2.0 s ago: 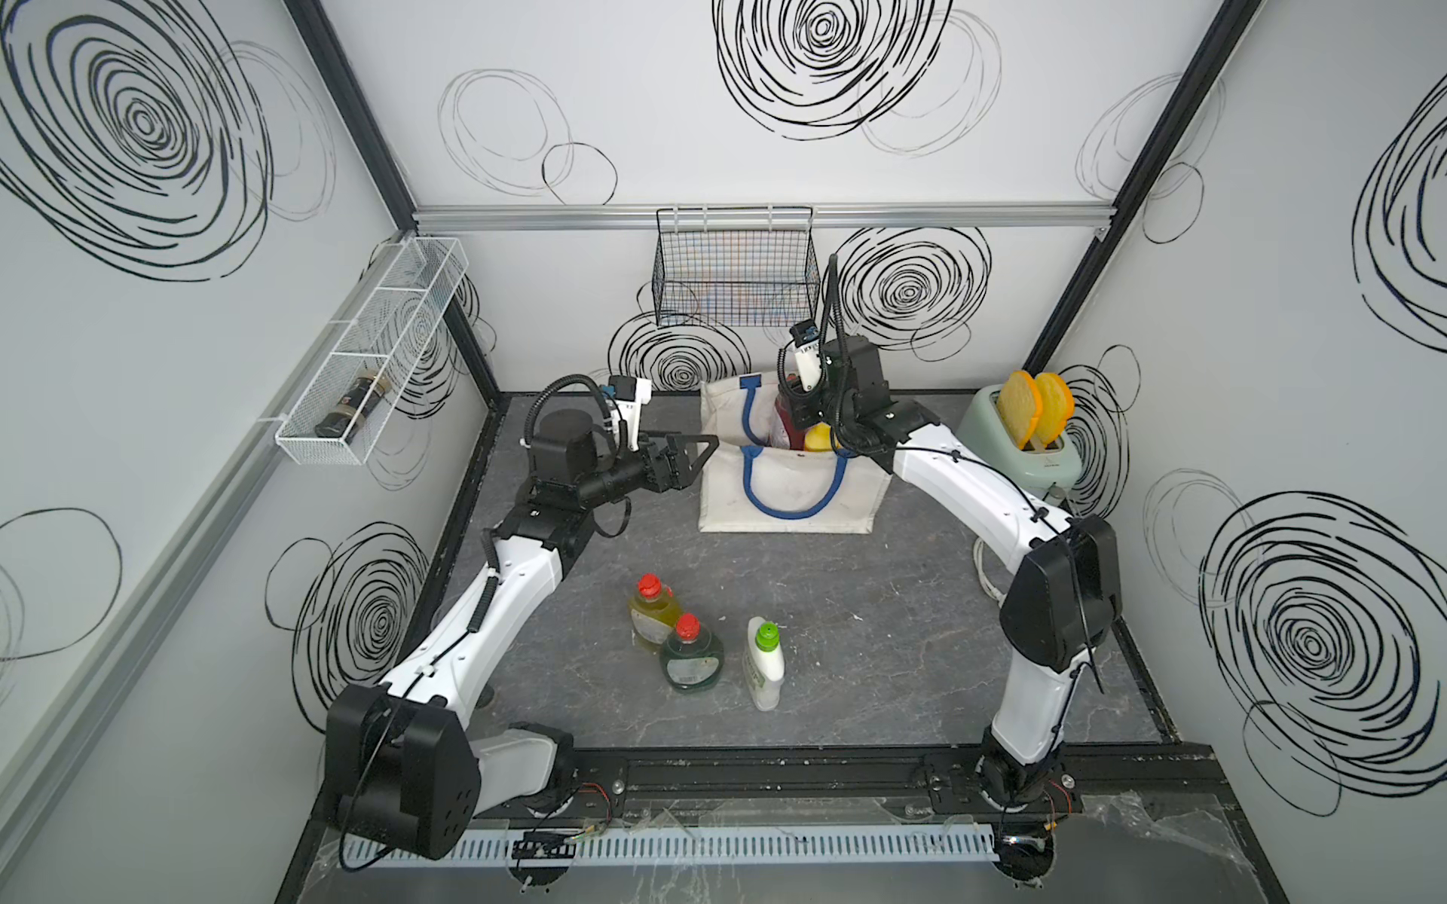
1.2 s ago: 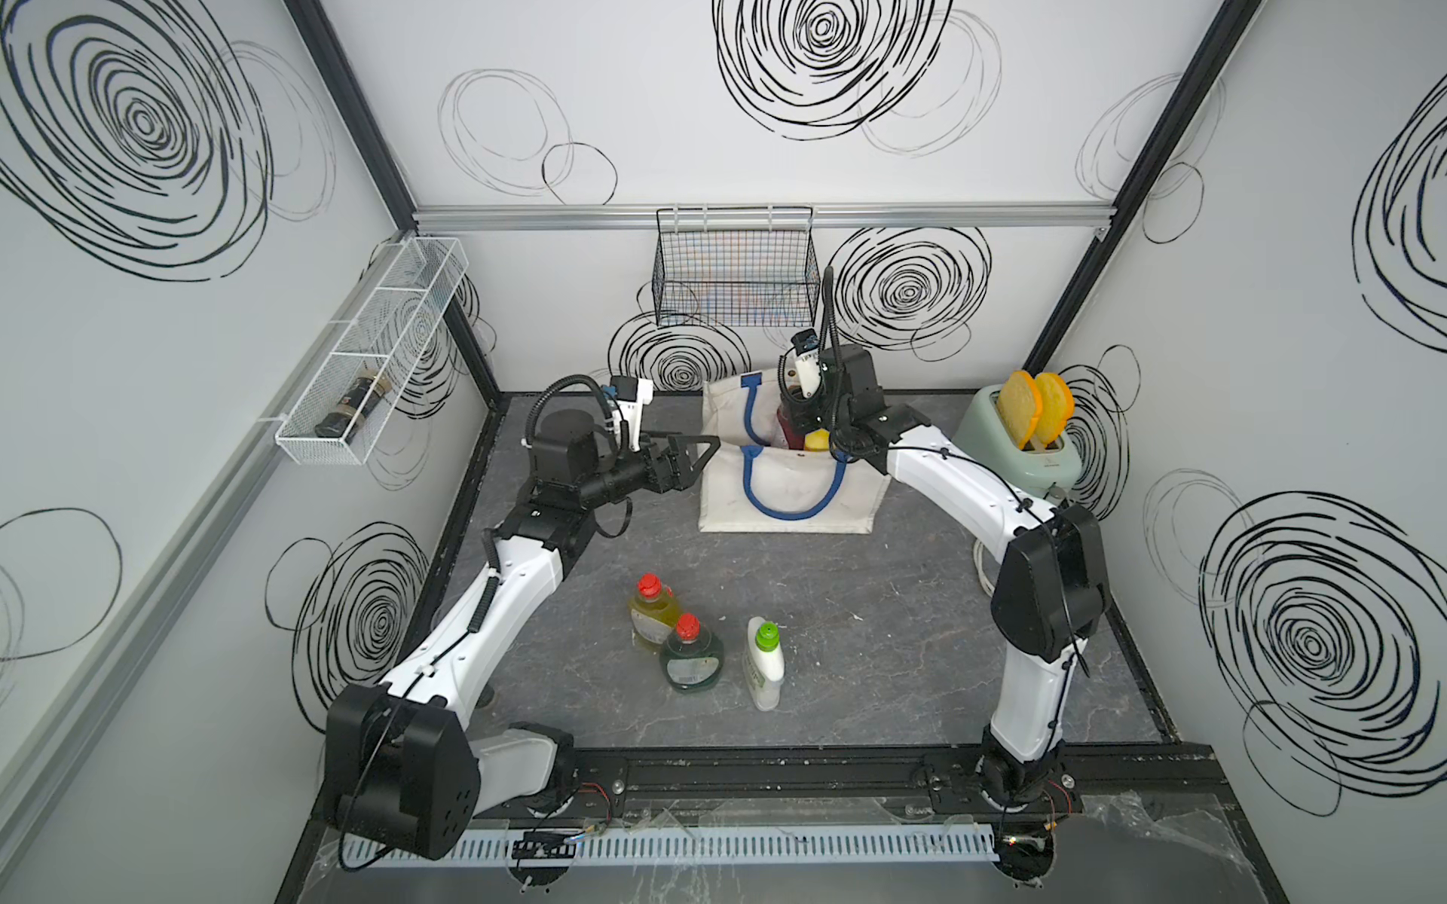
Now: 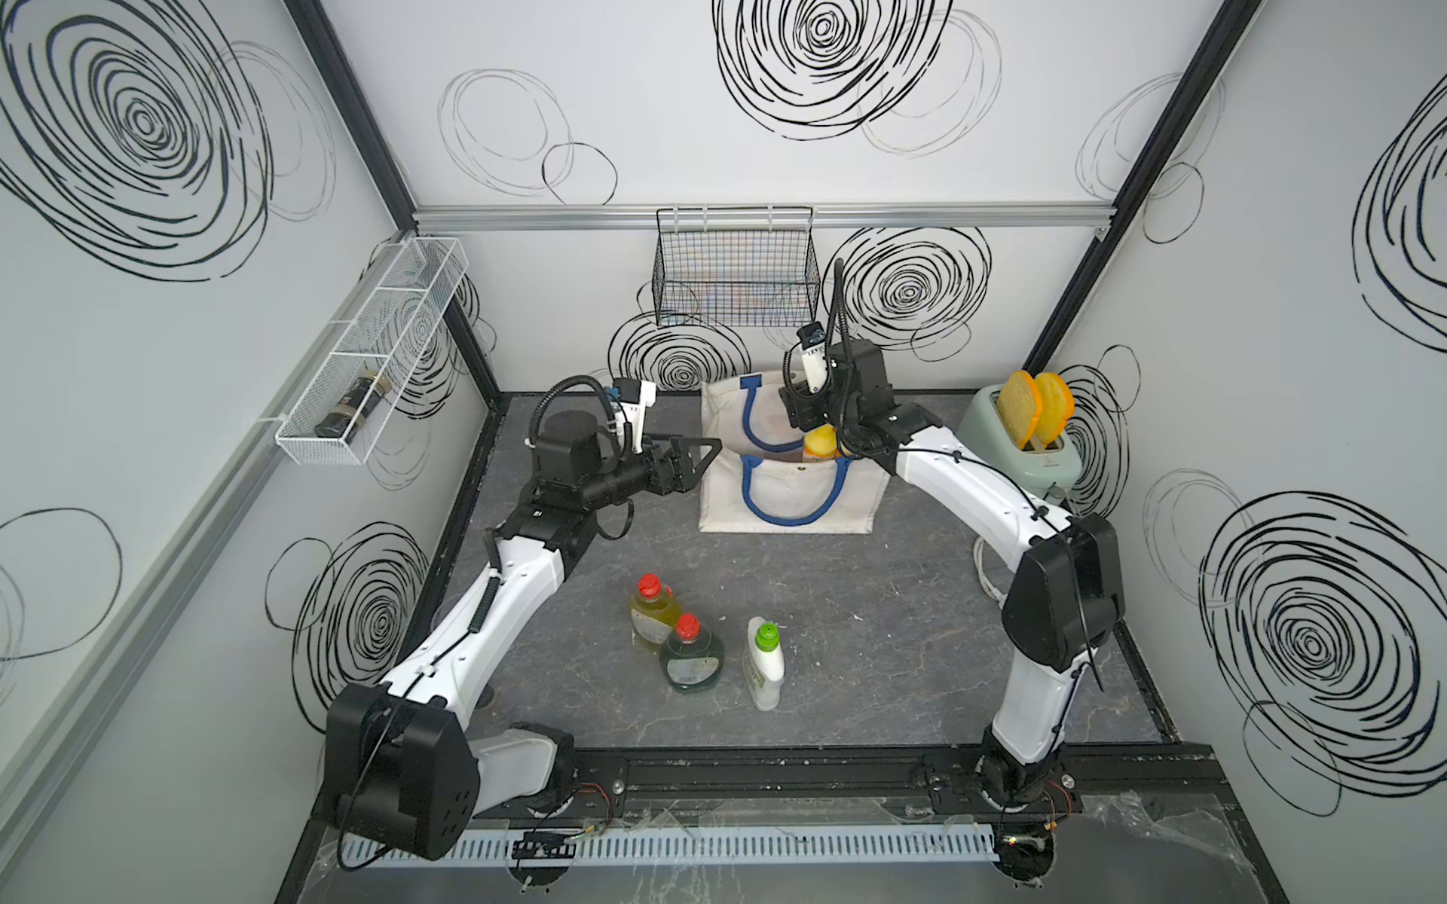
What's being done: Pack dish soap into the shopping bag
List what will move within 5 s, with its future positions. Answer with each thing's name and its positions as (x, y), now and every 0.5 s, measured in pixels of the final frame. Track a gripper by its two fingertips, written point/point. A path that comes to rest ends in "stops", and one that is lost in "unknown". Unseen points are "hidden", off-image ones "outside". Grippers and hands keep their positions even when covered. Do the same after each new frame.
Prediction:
left gripper: (723, 441)/(721, 447) (735, 448)/(730, 457) (737, 455)/(732, 464) (736, 459)/(731, 468) (734, 462)/(730, 471) (732, 466)/(728, 475) (740, 481)/(734, 490) (742, 491)/(735, 500) (735, 485)/(729, 494) stops
right gripper: (780, 393)/(796, 423) (771, 430)/(791, 460) (778, 467)/(799, 491) (770, 475)/(790, 497) (757, 476)/(777, 497) (744, 477)/(764, 497) (767, 463)/(788, 484) (775, 453)/(798, 477) (755, 464)/(780, 488) (738, 485)/(763, 507) (742, 493)/(764, 513)

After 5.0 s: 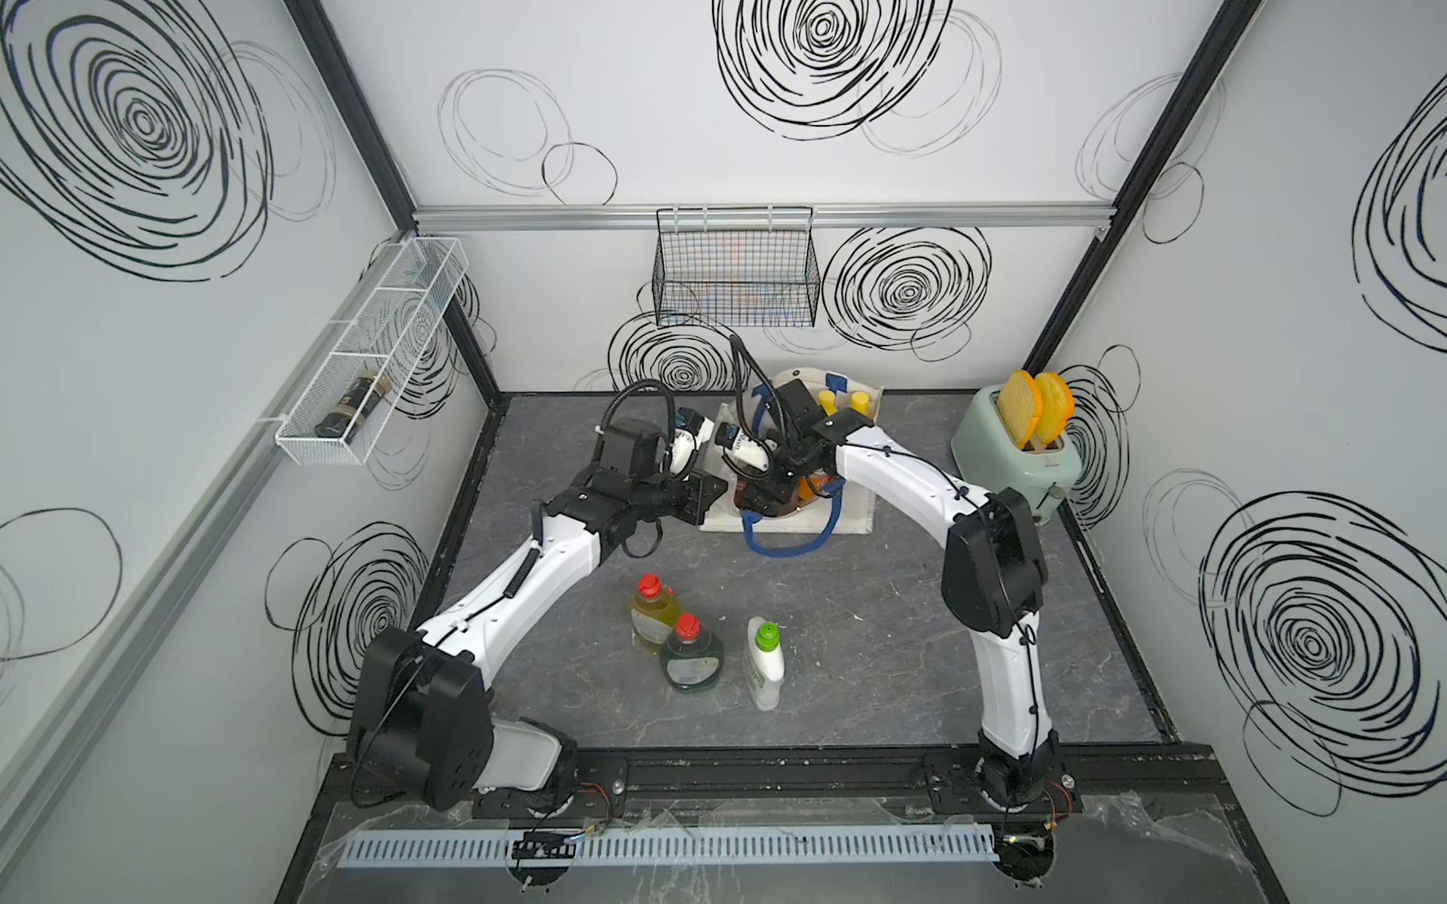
right gripper: (742, 493)/(764, 513) (742, 472)/(764, 495) (755, 471)/(777, 489) (745, 485)/(765, 503) (748, 490)/(766, 505) (748, 485)/(766, 501) (748, 479)/(766, 495) (746, 468)/(764, 485) (741, 463)/(761, 483) (732, 466)/(752, 484) (729, 463)/(750, 480)

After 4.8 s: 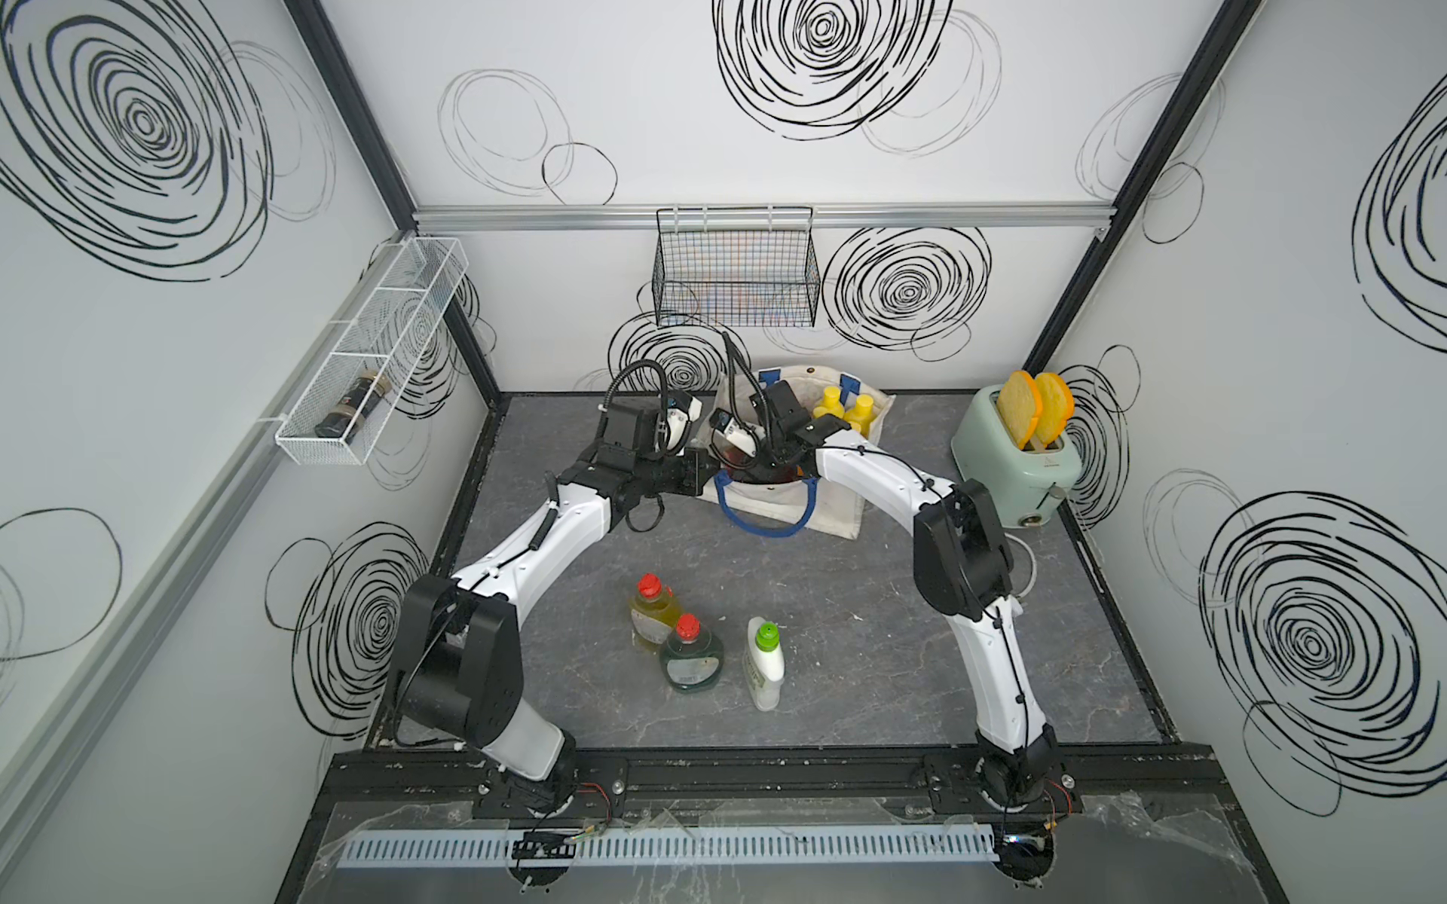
red dish soap bottle: (757, 466) (757, 466) (757, 464) (757, 461) (766, 455) (776, 447) (785, 441) stops
left gripper: (723, 459)/(721, 468) (719, 461)/(717, 470) (724, 460)/(721, 469) (729, 459)/(725, 468) (734, 440)/(731, 450) (740, 417)/(737, 427) (749, 396)/(746, 409) (775, 386)/(766, 409) (778, 386)/(773, 406) stops
right gripper: (730, 463)/(751, 481) (728, 463)/(748, 479) (735, 461)/(756, 477) (742, 459)/(763, 475) (751, 450)/(771, 459) (760, 440)/(780, 440) (767, 432)/(788, 425) (771, 434)/(791, 427) (773, 441)/(794, 432) (773, 442)/(794, 431) (784, 443)/(811, 426)

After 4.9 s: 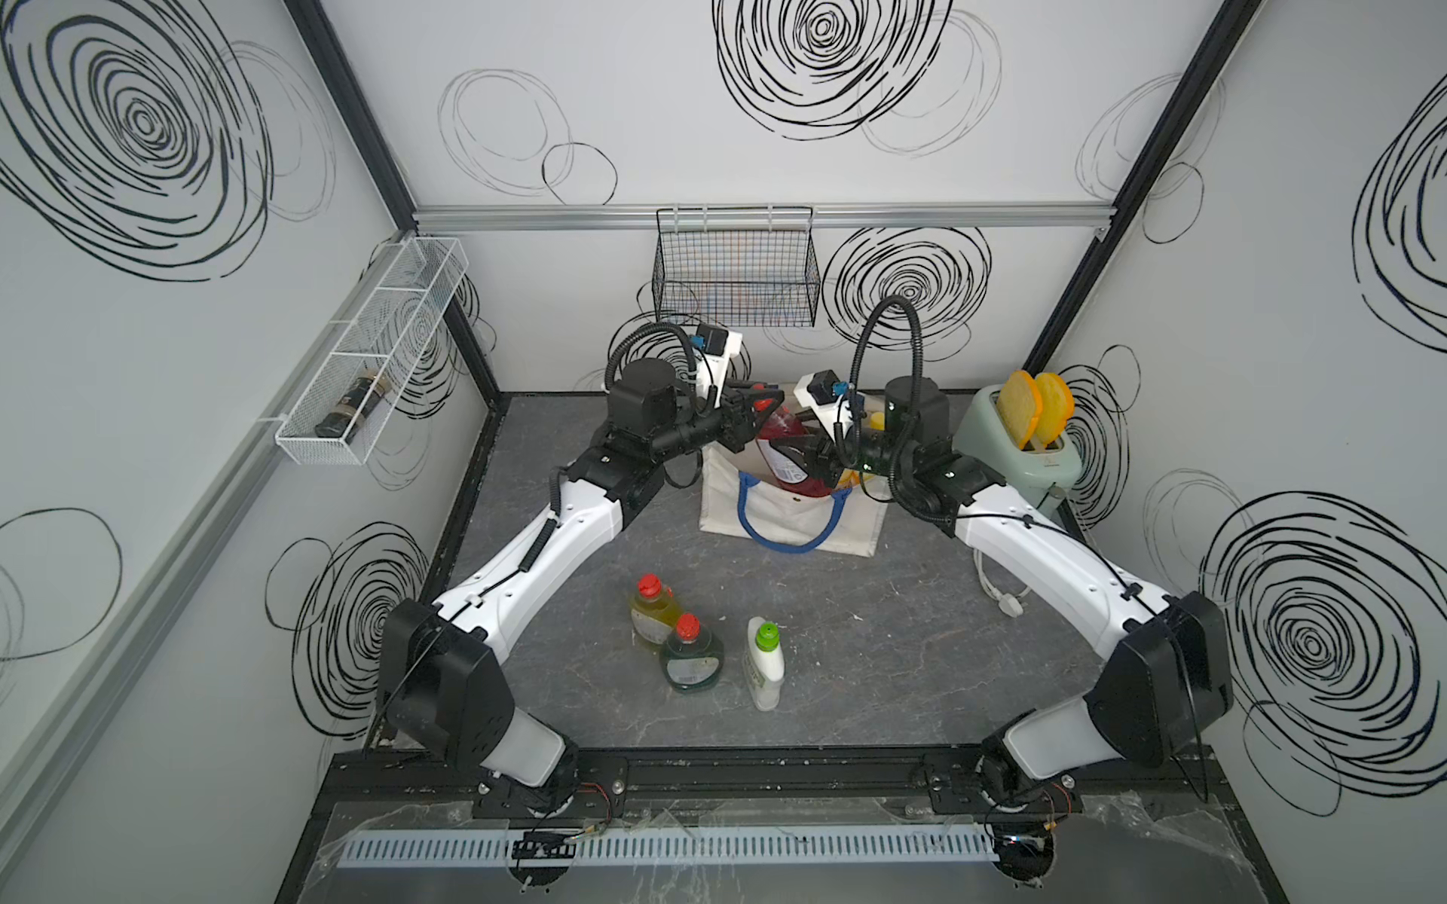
left gripper: (780, 389)/(780, 402) (787, 395)/(781, 410) (794, 402)/(782, 418) (800, 411)/(788, 425) (807, 420)/(794, 432) (815, 419)/(799, 434) (824, 405)/(800, 430) (782, 398)/(762, 424) (728, 394)/(713, 418) (674, 389)/(665, 411) (670, 386)/(660, 411)
right gripper: (773, 445)/(798, 429) (827, 432)/(860, 415) (882, 418)/(922, 400) (884, 430)/(927, 411) (887, 442)/(931, 423) (888, 450)/(933, 430) (887, 452)/(932, 431) (844, 499)/(884, 487) (792, 558)/(824, 556) (739, 617)/(764, 626) (726, 625)/(748, 625)

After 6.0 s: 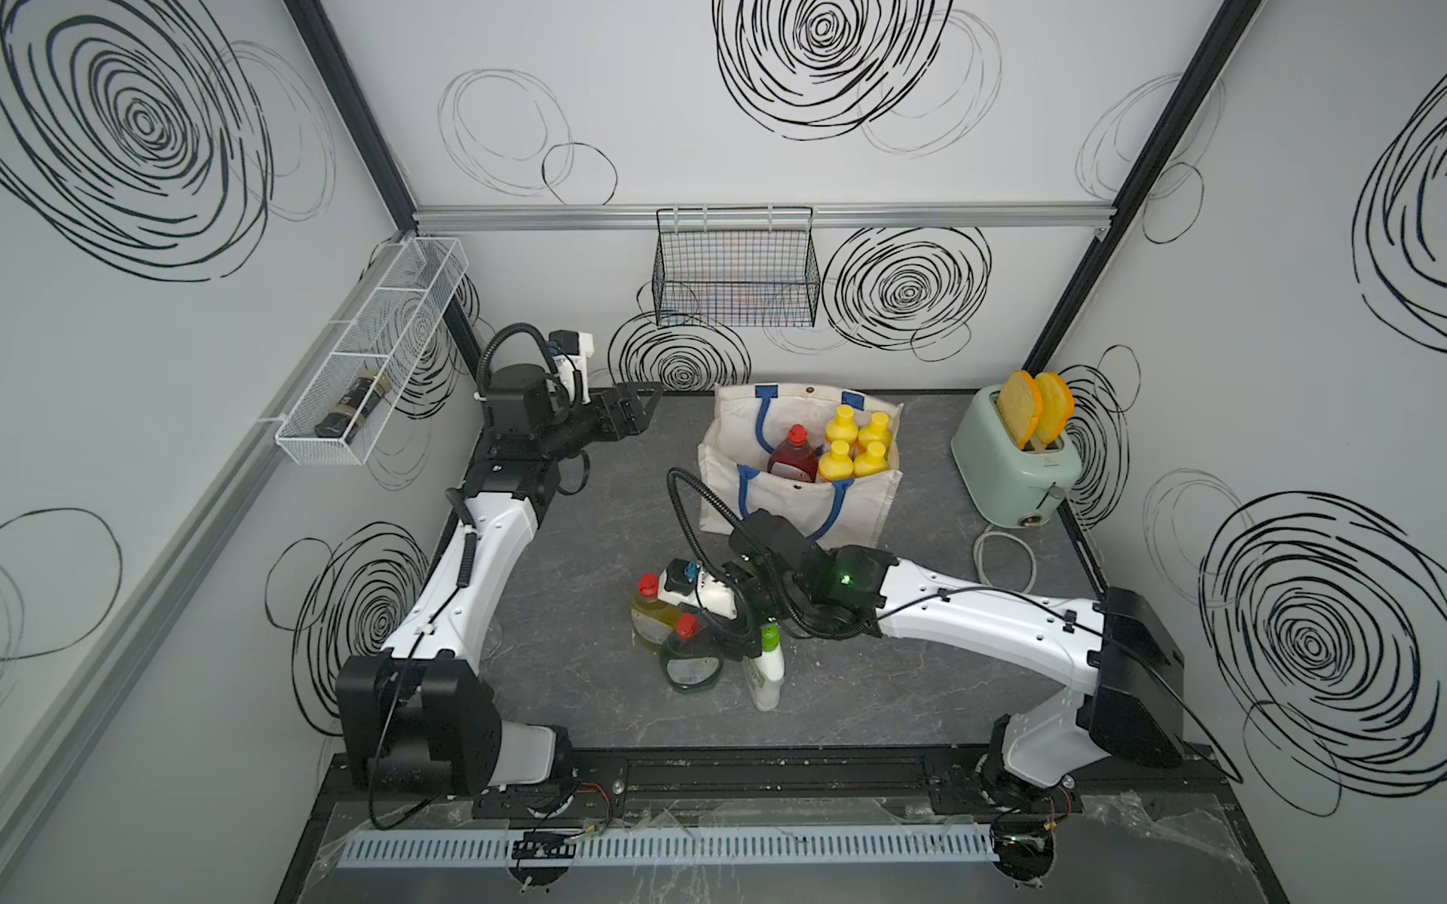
dark green dish soap bottle: (692, 655) (691, 654) (701, 637) (731, 575) (736, 499) (759, 433) (784, 406) (791, 433) (796, 454) (798, 463) (794, 475)
left gripper: (662, 382)/(651, 411) (662, 382)/(651, 411) (664, 383)/(653, 412) (672, 388)/(661, 415) (687, 398)/(677, 423) (697, 402)/(686, 425) (728, 415)/(722, 430) (742, 434)/(739, 446) stops
right gripper: (699, 642)/(717, 624) (700, 636)/(711, 625) (711, 619)/(723, 607) (745, 556)/(757, 545) (752, 477)/(765, 467) (776, 409)/(790, 400) (800, 379)/(814, 372) (801, 410)/(815, 403) (803, 443)/(816, 436) (796, 454)/(809, 447) (773, 468)/(791, 463)

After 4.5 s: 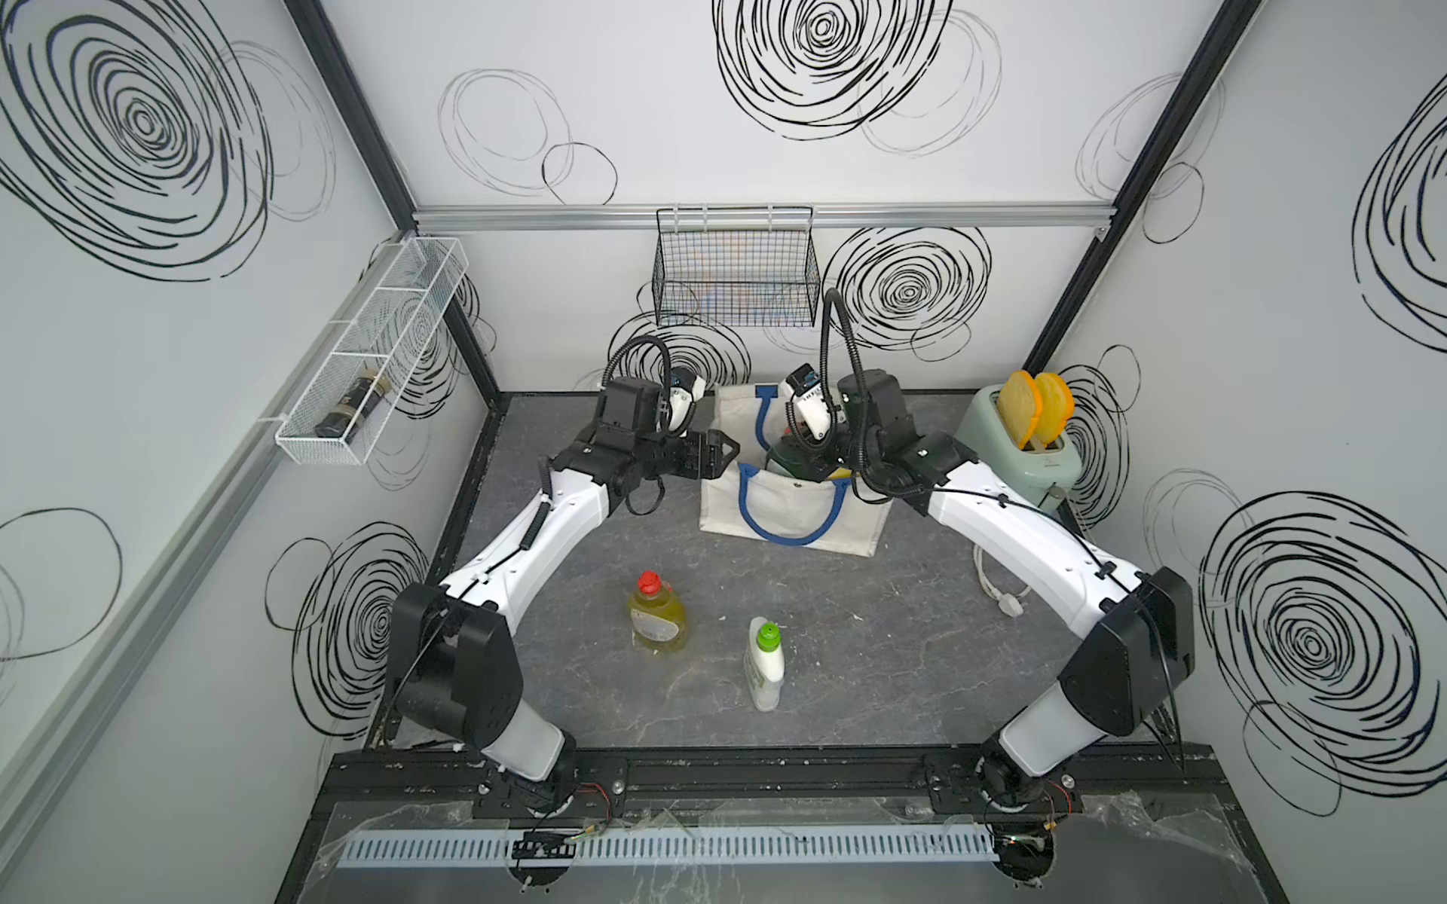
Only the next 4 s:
left gripper: (739, 443)/(737, 452) (739, 443)/(737, 452) (741, 443)/(737, 452) (742, 443)/(737, 452) (741, 443)/(737, 452) (740, 442)/(736, 451) (733, 439)/(728, 448) (700, 429)/(695, 439) (667, 420)/(662, 431)
right gripper: (796, 454)/(809, 447) (773, 468)/(791, 463) (768, 473)/(786, 468) (765, 473)/(786, 469) (765, 470)/(791, 468) (767, 464)/(801, 469) (761, 470)/(802, 480) (724, 528)/(765, 527) (686, 585)/(727, 575)

